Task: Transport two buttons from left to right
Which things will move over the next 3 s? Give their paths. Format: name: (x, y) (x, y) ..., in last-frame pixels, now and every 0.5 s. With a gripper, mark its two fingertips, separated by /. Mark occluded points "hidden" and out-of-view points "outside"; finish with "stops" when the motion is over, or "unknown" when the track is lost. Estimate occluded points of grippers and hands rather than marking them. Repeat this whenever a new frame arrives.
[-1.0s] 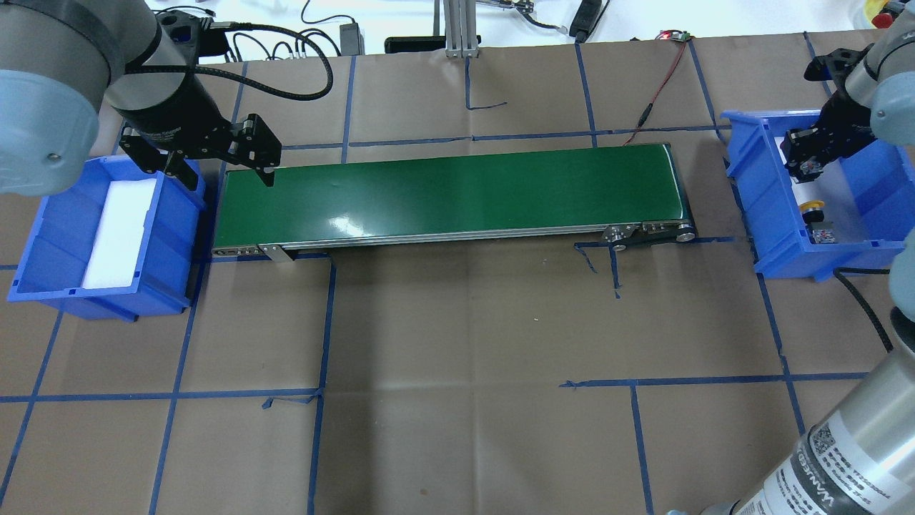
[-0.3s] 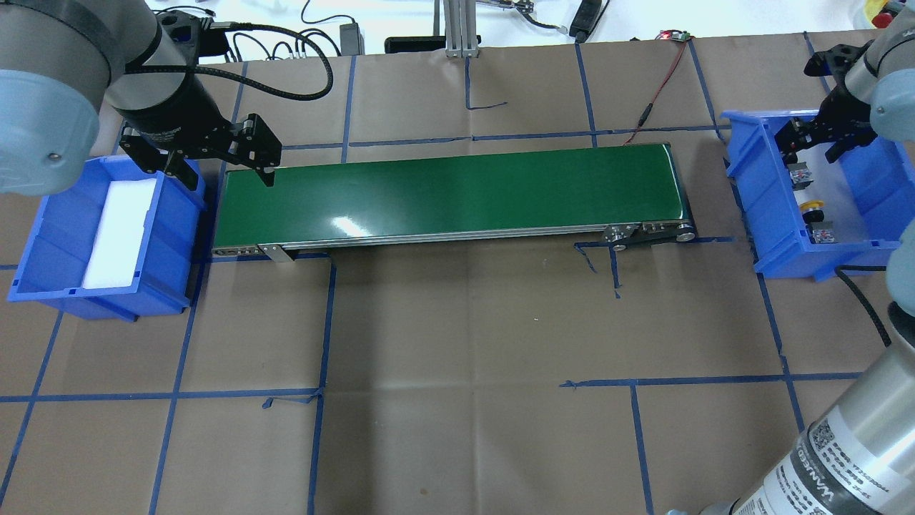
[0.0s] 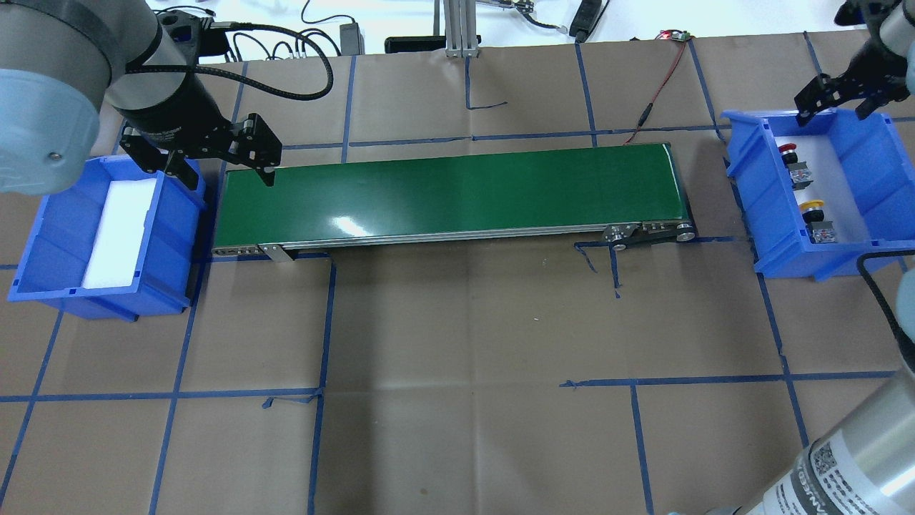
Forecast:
robot's right gripper: (804, 119)/(860, 113) (758, 47)/(828, 41) (624, 72)/(696, 72) (610, 85)/(681, 85) (616, 95)/(691, 94) (633, 125)/(714, 124) (634, 137)/(715, 136)

